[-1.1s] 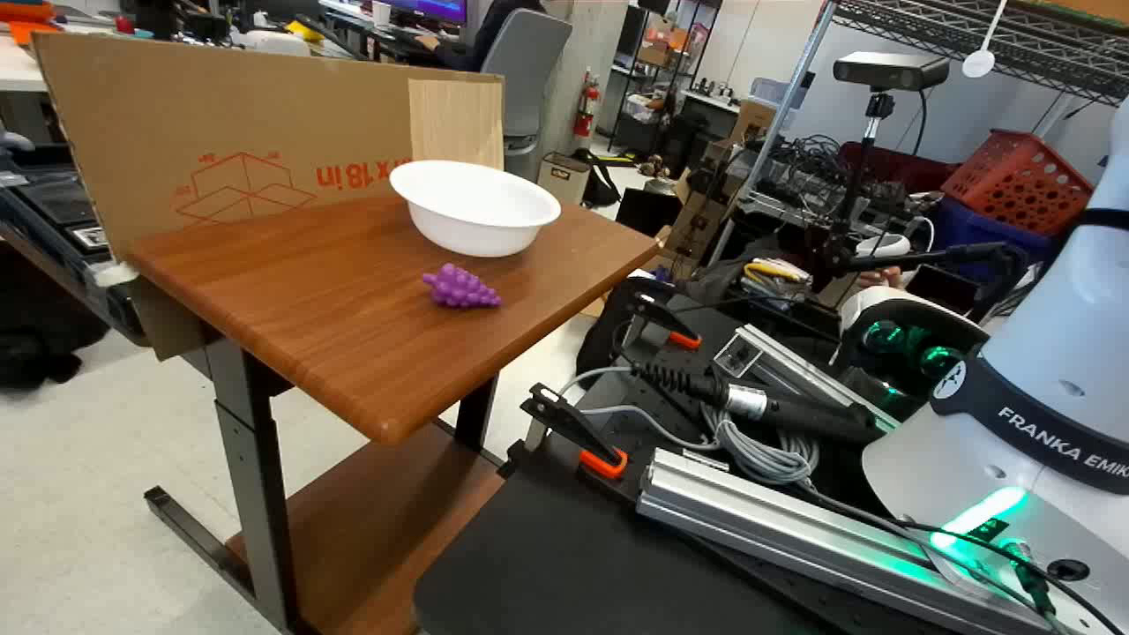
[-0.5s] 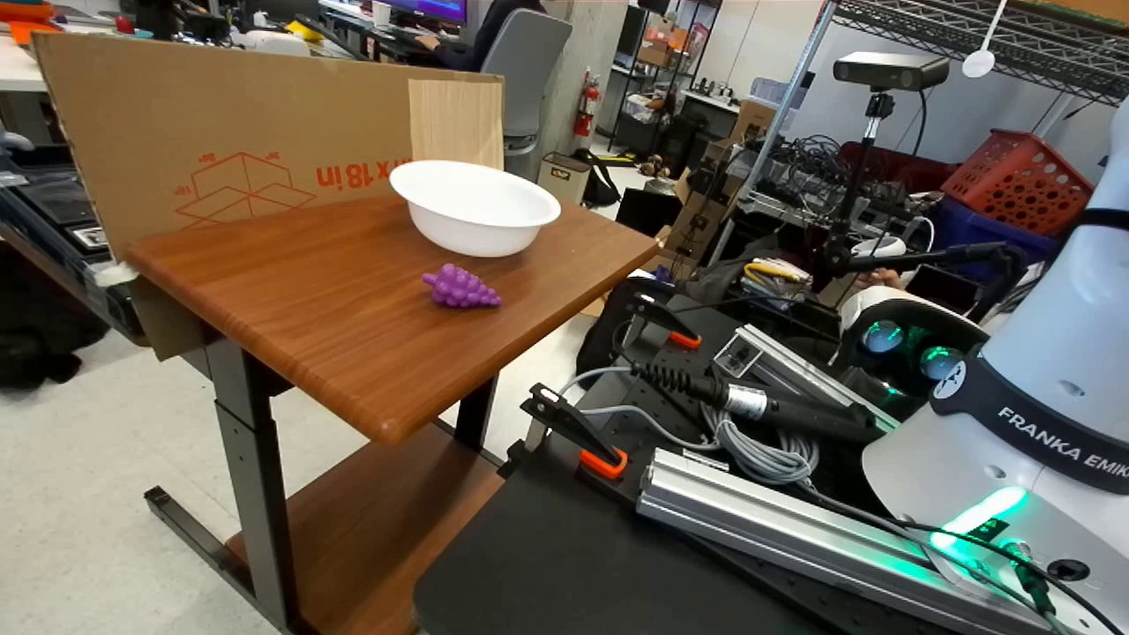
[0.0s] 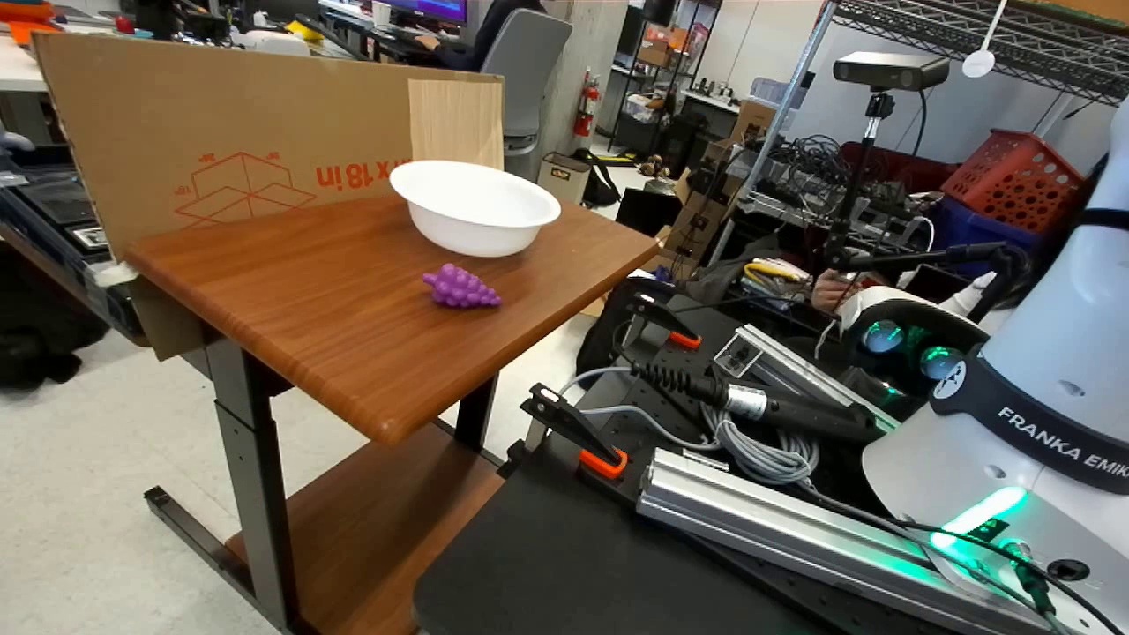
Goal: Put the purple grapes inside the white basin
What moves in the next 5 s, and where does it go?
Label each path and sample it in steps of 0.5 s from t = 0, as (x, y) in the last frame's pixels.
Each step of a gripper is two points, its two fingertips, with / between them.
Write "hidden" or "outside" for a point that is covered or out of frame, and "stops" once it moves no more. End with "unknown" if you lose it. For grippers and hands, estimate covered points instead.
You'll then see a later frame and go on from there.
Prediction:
gripper: (654, 24)/outside (601, 51)/(628, 34) (535, 116)/(546, 138) (476, 130)/(459, 169) (467, 174)/(440, 217) (483, 229)/(453, 275) (463, 241)/(428, 286) (452, 238)/(412, 282) (458, 253)/(417, 297) (463, 271)/(424, 317) (455, 297)/(432, 325)

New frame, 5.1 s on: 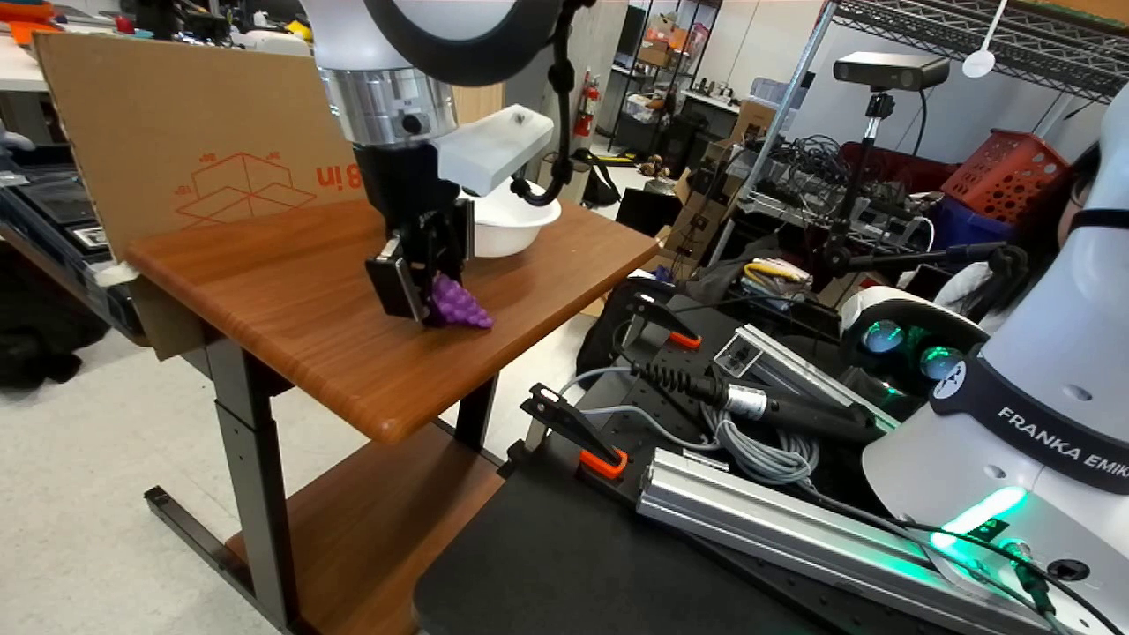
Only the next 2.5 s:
purple toy grapes: (453, 302) (436, 255) (466, 86) (498, 122) (485, 154) (482, 168)
gripper: (453, 300)/(434, 324) (433, 261)/(408, 280) (469, 101)/(440, 102) (503, 139)/(475, 139) (493, 164)/(464, 164) (497, 174)/(462, 173)

